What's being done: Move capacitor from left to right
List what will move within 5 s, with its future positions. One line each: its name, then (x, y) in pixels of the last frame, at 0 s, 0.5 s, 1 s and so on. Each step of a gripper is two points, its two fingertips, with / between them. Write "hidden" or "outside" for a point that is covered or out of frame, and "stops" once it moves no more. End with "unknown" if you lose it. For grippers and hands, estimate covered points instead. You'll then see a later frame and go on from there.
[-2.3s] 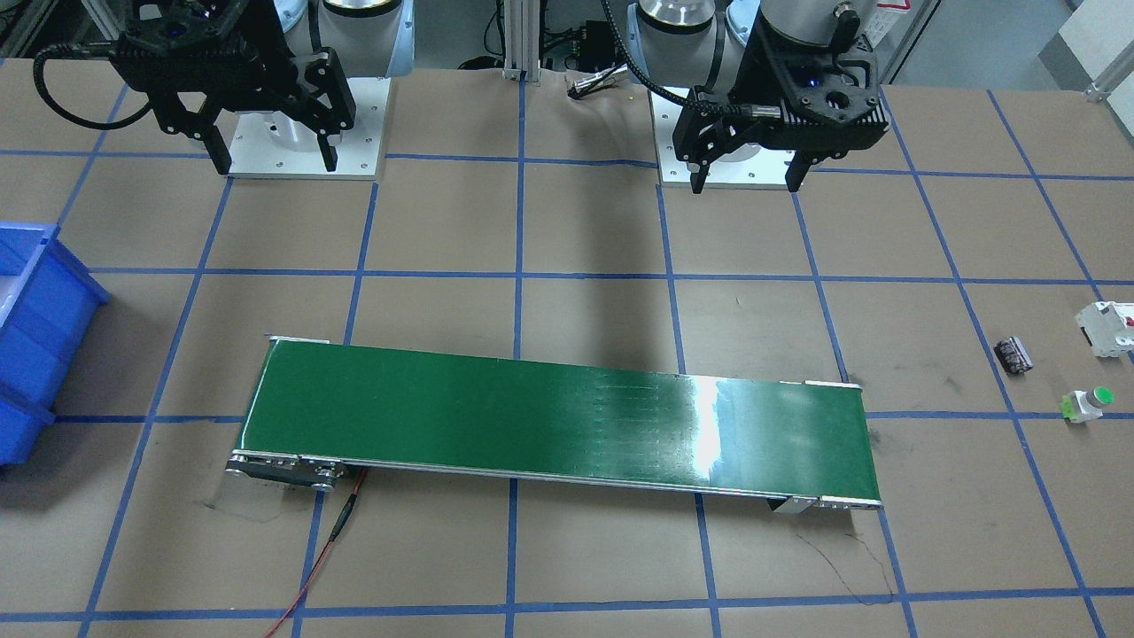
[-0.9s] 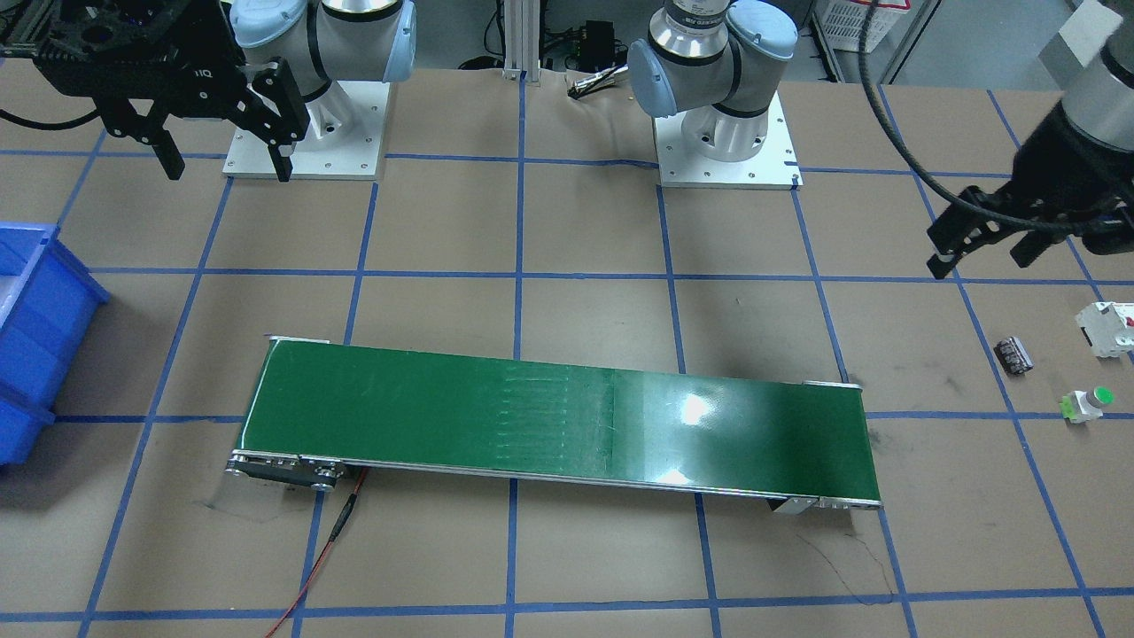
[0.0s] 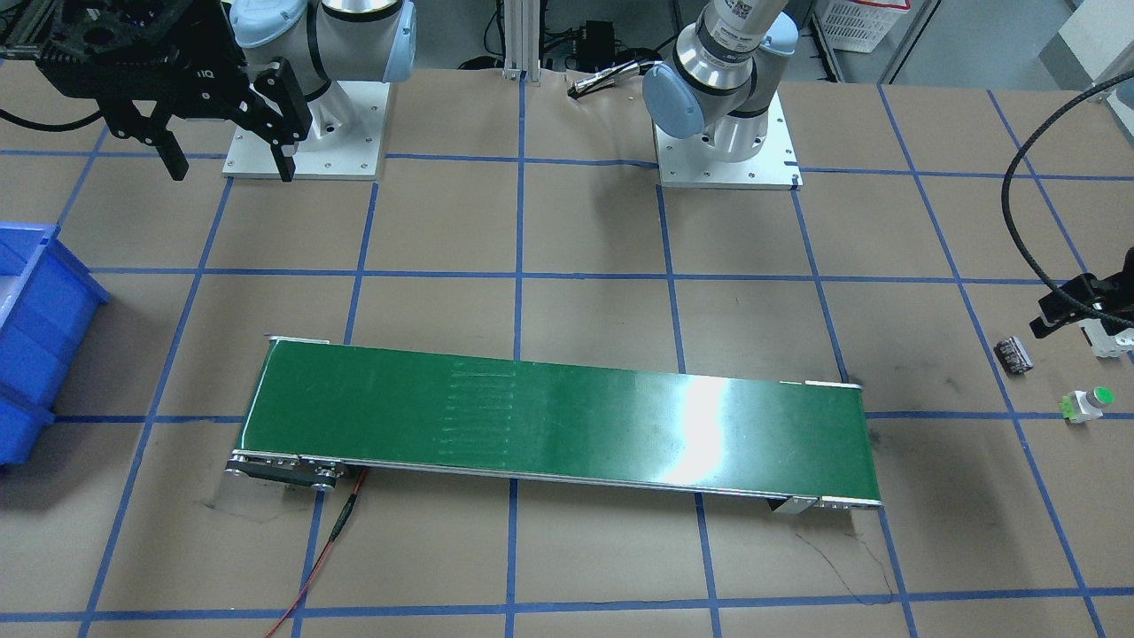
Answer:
small black cylindrical capacitor: (1014, 356) (1014, 356) (1014, 356) (1014, 356) (1014, 356) (1013, 356) (1011, 349) (1010, 333) (963, 363) (915, 393) (870, 413)
robot's left gripper: (1109, 327)/(1042, 330) (1101, 344)/(1037, 345) (1085, 359)/(1027, 360) (1070, 362)/(1017, 365) (1050, 359)/(1001, 364) (1040, 362)/(995, 367) (1024, 360)/(1005, 362) (1018, 337)/(1000, 338) (1011, 362)/(988, 362) (912, 410)/(886, 411) (860, 444)/(834, 443)

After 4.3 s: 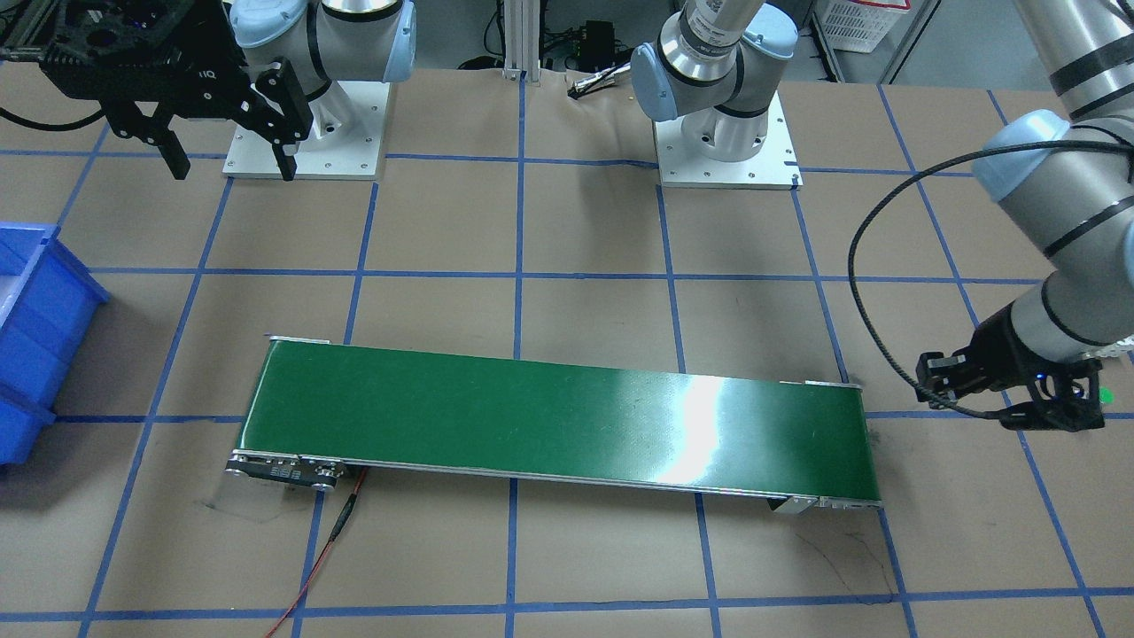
small black cylindrical capacitor: (934, 385) (889, 404) (844, 424) (808, 438) (791, 438) (772, 438) (736, 440) (703, 439) (671, 435) (640, 431) (608, 428)
robot's left gripper: (951, 393)/(926, 393) (879, 431)/(853, 430) (849, 460)/(822, 458) (827, 452)/(801, 450) (803, 442)/(779, 440) (799, 461)/(763, 457) (777, 453)/(713, 450) (790, 394)/(719, 395) (791, 349)/(713, 352) (799, 331)/(717, 333) (804, 325)/(720, 327)
robot's right gripper: (288, 177)/(189, 176) (288, 176)/(190, 176) (289, 176)/(190, 175) (289, 176)/(191, 175) (290, 176)/(191, 175) (290, 176)/(192, 175) (290, 176)/(192, 175) (292, 178)/(194, 178) (308, 229)/(215, 228) (349, 327)/(269, 331) (386, 368)/(314, 378)

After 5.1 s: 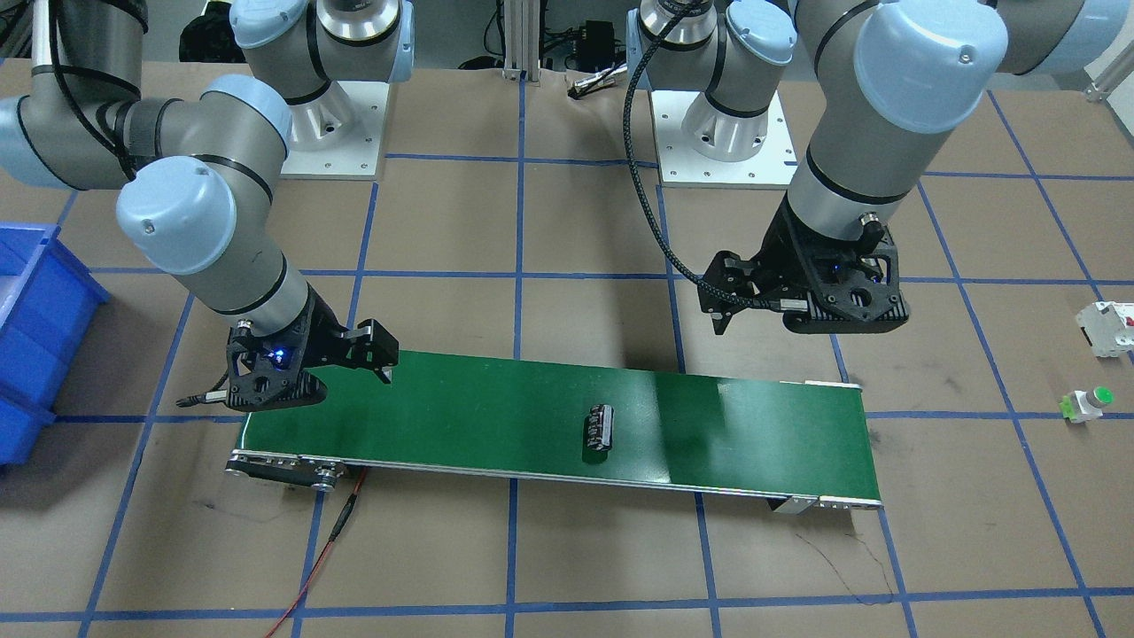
small black cylindrical capacitor: (599, 427) (566, 423) (533, 421) (500, 418) (467, 416) (432, 413) (397, 411) (363, 411) (233, 398) hidden hidden
robot's left gripper: (804, 325)/(720, 327) (805, 327)/(720, 323) (809, 322)/(724, 318) (811, 312)/(726, 312) (811, 294)/(727, 295) (811, 289)/(727, 292) stops
robot's right gripper: (388, 375)/(317, 385) (389, 382)/(318, 391) (389, 382)/(318, 391) (391, 384)/(322, 392) (401, 388)/(334, 391) (436, 384)/(370, 385) (433, 396)/(374, 396) (386, 408)/(361, 408) (275, 394)/(245, 395) (45, 354)/(11, 359) outside

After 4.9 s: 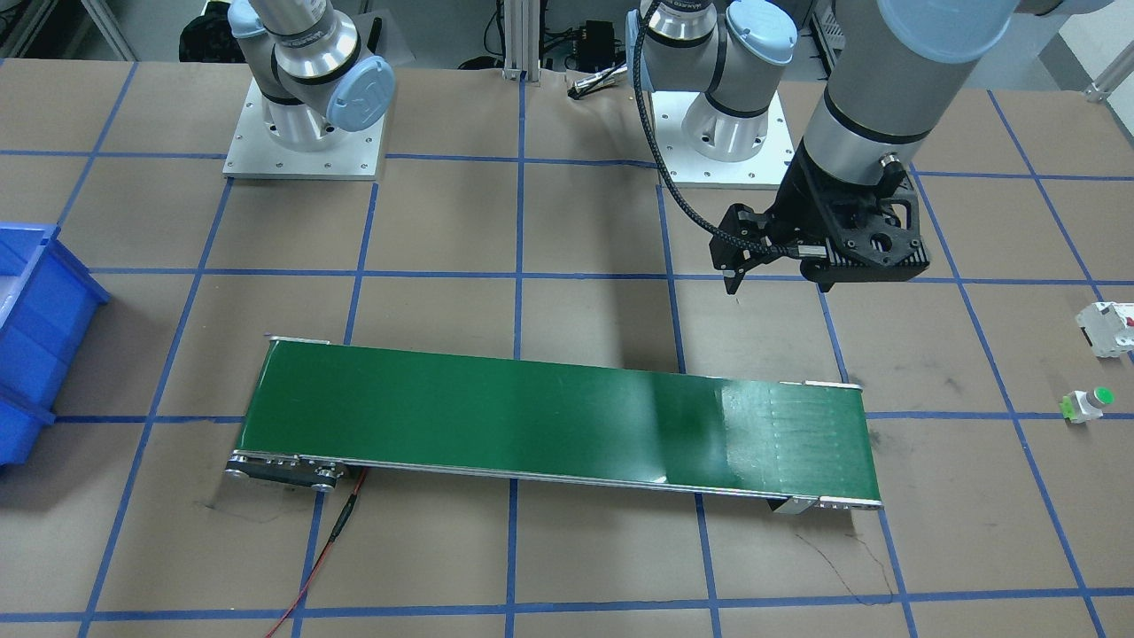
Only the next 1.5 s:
robot's right gripper: outside outside outside (149, 204)/(42, 226)

